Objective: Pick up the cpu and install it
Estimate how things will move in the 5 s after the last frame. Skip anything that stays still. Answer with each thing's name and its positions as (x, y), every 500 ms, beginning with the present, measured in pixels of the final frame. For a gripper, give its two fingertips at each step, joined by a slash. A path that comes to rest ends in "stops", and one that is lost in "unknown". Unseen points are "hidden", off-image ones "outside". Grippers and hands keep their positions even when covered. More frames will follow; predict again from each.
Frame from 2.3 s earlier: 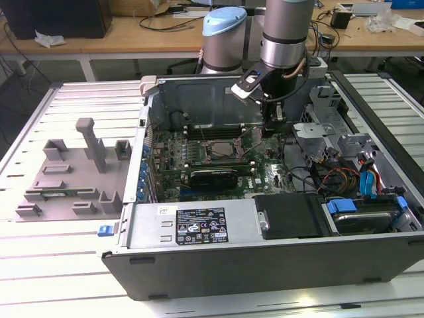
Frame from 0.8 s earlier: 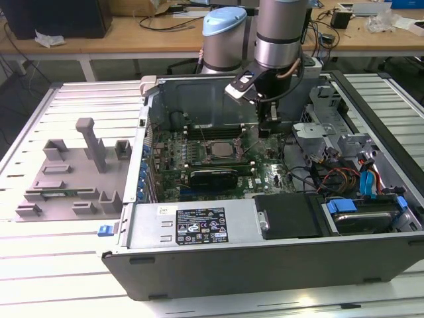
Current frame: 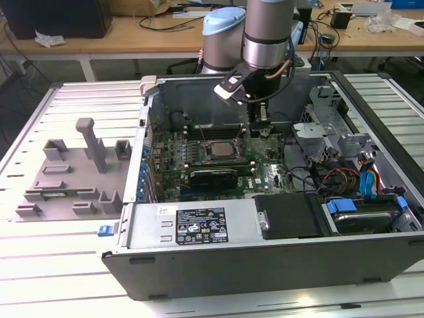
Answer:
metal CPU socket load plate: (242, 138) (238, 138) (230, 142) (222, 148) stops
gripper: (253, 138)/(253, 138) (249, 138)/(249, 138) (244, 138)/(244, 138) (243, 138)/(243, 138) (242, 139)/(242, 138) (242, 139)/(242, 139) (237, 139)/(237, 139) (232, 140)/(232, 140) (227, 142)/(227, 142) (223, 143)/(223, 143) (223, 143)/(223, 143)

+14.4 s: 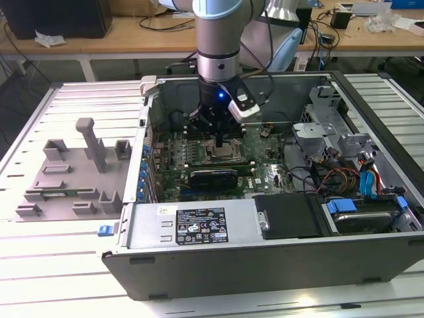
gripper: (219, 147)/(218, 147) (214, 148)/(214, 148) (212, 150)/(212, 150) (210, 151)/(210, 151) (211, 152)/(211, 152) (212, 152)/(212, 152) (213, 152)/(213, 152) (214, 152)/(213, 152) (214, 148)/(213, 148) (214, 146)/(213, 146) (221, 145)/(220, 146)

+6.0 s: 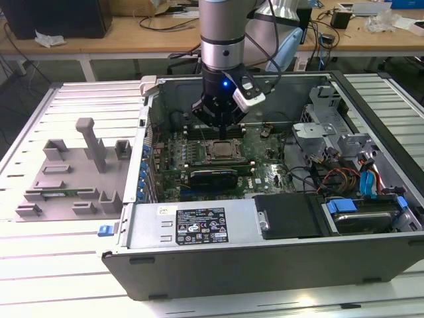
gripper: (223, 139)/(222, 139) (223, 139)/(222, 139) (223, 139)/(222, 139) (223, 139)/(222, 139) (223, 139)/(222, 139) (222, 139)/(222, 139) (220, 139)/(220, 139) (217, 139)/(217, 139) (216, 139)/(215, 139) (213, 139)/(213, 139) (209, 140)/(208, 140)

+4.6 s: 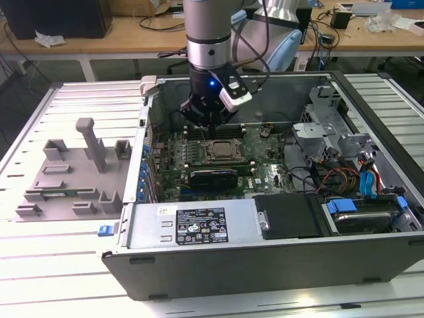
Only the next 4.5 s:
gripper: (212, 139)/(212, 139) (208, 140)/(207, 140) (202, 140)/(202, 140) (195, 140)/(195, 140) (191, 139)/(190, 139) (190, 136)/(190, 136) (190, 133)/(190, 133) (190, 127)/(190, 127) (190, 124)/(190, 124) (194, 124)/(193, 124)

